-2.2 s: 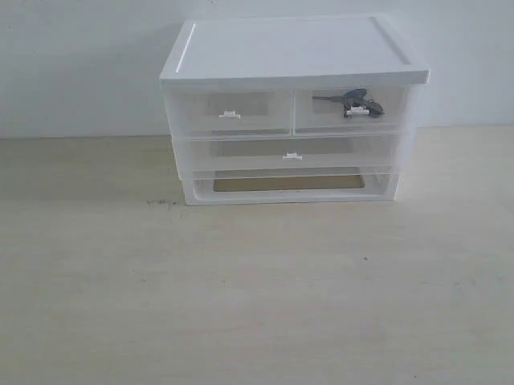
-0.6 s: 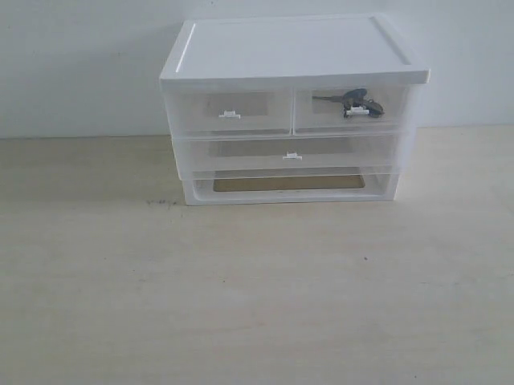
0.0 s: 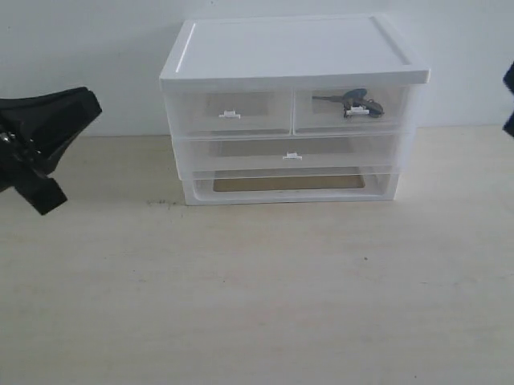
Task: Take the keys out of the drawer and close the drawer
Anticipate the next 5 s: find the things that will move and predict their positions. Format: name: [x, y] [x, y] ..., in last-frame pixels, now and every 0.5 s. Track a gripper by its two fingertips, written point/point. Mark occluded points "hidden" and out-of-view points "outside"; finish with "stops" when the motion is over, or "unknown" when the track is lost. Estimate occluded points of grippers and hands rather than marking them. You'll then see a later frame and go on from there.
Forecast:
bunch of keys with blue fob: [355, 103] [355, 103] [355, 103] [355, 103] [352, 104] [350, 104] [352, 103] [352, 107] [354, 120] [354, 124] [354, 124]
small clear plastic drawer: [350, 104] [350, 104] [350, 104] [350, 104] [347, 105] [345, 105] [347, 103] [348, 107] [351, 117] [353, 121] [353, 121]
robot's left gripper: [100, 100]/[103, 102] [175, 120]/[176, 121] [195, 113]/[196, 114] [197, 115]/[199, 117] [199, 117]/[201, 118] [202, 117]/[204, 118] stops
robot's right gripper: [511, 70]/[511, 70] [417, 113]/[417, 113] [415, 115]/[415, 115] [396, 96]/[415, 108] [359, 110]/[370, 126] [350, 105]/[361, 122] [346, 106]/[357, 123] [347, 117]/[350, 121] [350, 157]/[351, 157] [353, 128]/[372, 144] [349, 126]/[370, 142]

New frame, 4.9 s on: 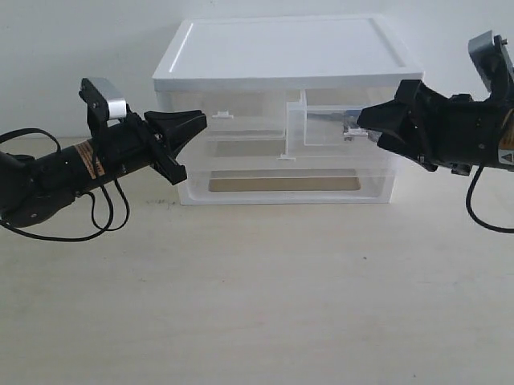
bunch of keys with blue fob: [354, 124] [354, 124] [354, 124] [354, 124] [355, 125] [355, 126] [357, 134] [361, 155] [366, 170] [376, 165] [379, 172]
small clear plastic drawer: [353, 121] [353, 121] [353, 121] [353, 121] [353, 122] [353, 122] [354, 128] [357, 141] [361, 150] [371, 147] [375, 153]
white plastic drawer cabinet: [287, 109] [287, 109] [287, 109] [287, 109] [287, 109] [287, 109] [288, 109] [291, 110] [294, 110] [299, 108] [301, 107]
robot's left gripper: [205, 117]/[207, 119] [205, 117]/[207, 119] [205, 117]/[207, 119] [205, 117]/[207, 119] [206, 118]/[207, 119] [206, 118]/[207, 119] [206, 118]/[208, 120] [212, 119]/[213, 121] [234, 126]/[235, 128] [243, 127]/[245, 128] [245, 127]/[246, 129]
robot's right gripper: [361, 116]/[382, 136] [371, 72]/[401, 66] [421, 45]/[461, 11] [396, 86]/[424, 53] [377, 135]/[384, 98] [371, 134]/[374, 118] [380, 141]/[380, 135] [383, 182]/[383, 180] [379, 183]/[379, 181] [392, 178]/[392, 176] [392, 183]/[396, 145]

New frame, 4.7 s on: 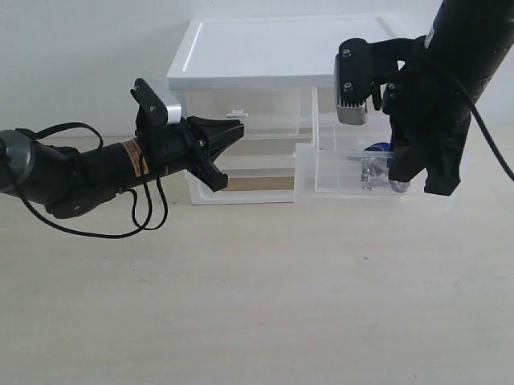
bunch of keys with blue fob: [377, 164] [380, 178] [381, 188] stops
small clear plastic drawer: [373, 146] [377, 158] [379, 167] stops
robot's right gripper: [394, 176]/[394, 173] [398, 158]/[409, 118] [414, 121]/[418, 117] [463, 217]/[463, 217] [468, 210]/[468, 210] [449, 185]/[449, 185] [373, 171]/[409, 153] [366, 179]/[401, 163] [361, 185]/[396, 171] [375, 170]/[376, 170] [387, 104]/[387, 104]

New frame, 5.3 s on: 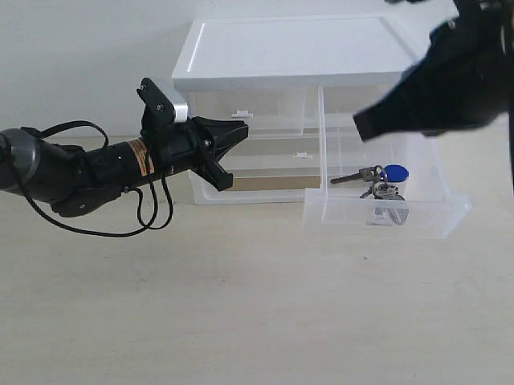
bunch of keys with blue fob: [383, 188] [383, 188] [384, 186] [386, 176] [382, 168] [390, 161] [393, 160] [393, 160] [393, 160] [395, 162] [391, 148]
small clear plastic drawer: [381, 168] [381, 168] [382, 168] [388, 161] [382, 151] [391, 147] [394, 146] stops
robot's right gripper: [397, 122]/[397, 122] [409, 235]/[410, 235] [373, 246]/[373, 246] [400, 204]/[400, 204] [399, 188]/[399, 188] [407, 156]/[407, 156] [410, 108]/[410, 108] [391, 123]/[433, 111] [382, 148]/[420, 138] [368, 158]/[405, 150] [383, 156]/[387, 155]

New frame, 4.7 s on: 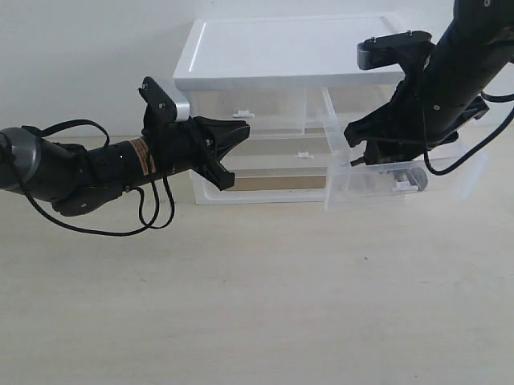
bunch of keys with blue fob: [395, 164] [387, 134] [339, 121] [280, 112] [273, 176] [277, 232] [282, 255] stops
small clear plastic drawer: [397, 148] [397, 148] [395, 148] [394, 148] [388, 150] [388, 150] [388, 150] [388, 150] [388, 150] [385, 145] [377, 132]
robot's left gripper: [246, 129]/[247, 130] [246, 129]/[247, 130] [245, 127]/[247, 128] [219, 117]/[221, 118] [104, 13]/[107, 14] stops
robot's right gripper: [368, 166]/[403, 157] [383, 132]/[385, 131] [368, 46]/[371, 46] [280, 77]/[282, 76] [258, 167]/[260, 166] [257, 162]/[274, 150] [267, 143]/[271, 140] [318, 120]/[318, 120] [356, 204]/[356, 203] [398, 185]/[399, 185] [395, 140]/[395, 140]

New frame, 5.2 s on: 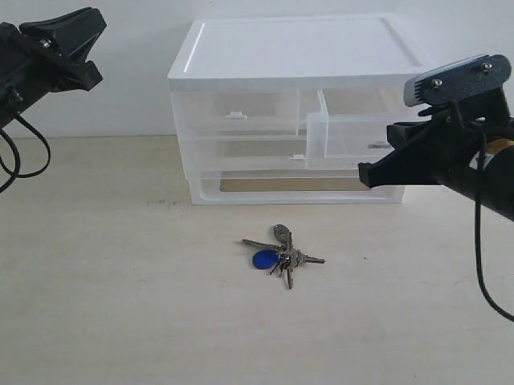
small clear plastic drawer: [374, 127] [368, 113] [363, 103] stops
robot's left gripper: [102, 13]/[104, 13] [102, 13]/[104, 13] [102, 21]/[104, 22] [102, 30]/[105, 30] [129, 65]/[131, 66] [91, 69]/[93, 69] [0, 76]/[3, 78] outside outside stops
robot's right gripper: [385, 134]/[386, 134] [356, 112]/[356, 112] [379, 107]/[379, 107] [396, 102]/[396, 102] [490, 31]/[490, 31] outside outside outside outside outside outside

